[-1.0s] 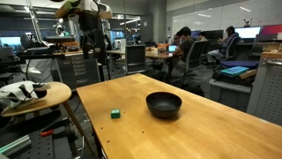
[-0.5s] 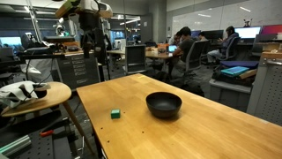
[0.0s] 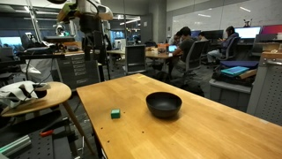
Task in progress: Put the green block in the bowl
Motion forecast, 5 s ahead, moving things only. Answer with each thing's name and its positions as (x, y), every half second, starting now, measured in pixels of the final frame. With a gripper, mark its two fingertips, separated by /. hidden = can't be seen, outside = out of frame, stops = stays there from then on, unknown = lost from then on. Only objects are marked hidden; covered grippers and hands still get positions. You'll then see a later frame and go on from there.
green block: (115, 114) (115, 114) (115, 114) (115, 114) (115, 114) (115, 114) (115, 114) (115, 114) (116, 114) (117, 113) (121, 107)
gripper: (97, 60)/(89, 61) (93, 66)/(90, 66) (92, 72)/(94, 72) (95, 83)/(100, 81) (100, 94)/(105, 89) (106, 101)/(108, 94) (109, 108)/(110, 100) (113, 115)/(113, 106) (115, 117)/(116, 112) (117, 116)/(117, 112) (121, 112)/(121, 108)

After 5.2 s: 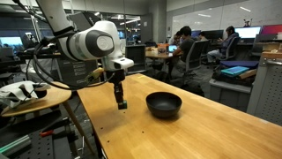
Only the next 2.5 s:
green block: (123, 105) (135, 93) (150, 83) (156, 91) (161, 99) (165, 105)
gripper: (122, 108)/(122, 104) (135, 94)/(134, 92) (152, 87)/(148, 85) (162, 94)/(158, 91) (165, 102)/(161, 98) (167, 106)/(161, 99)

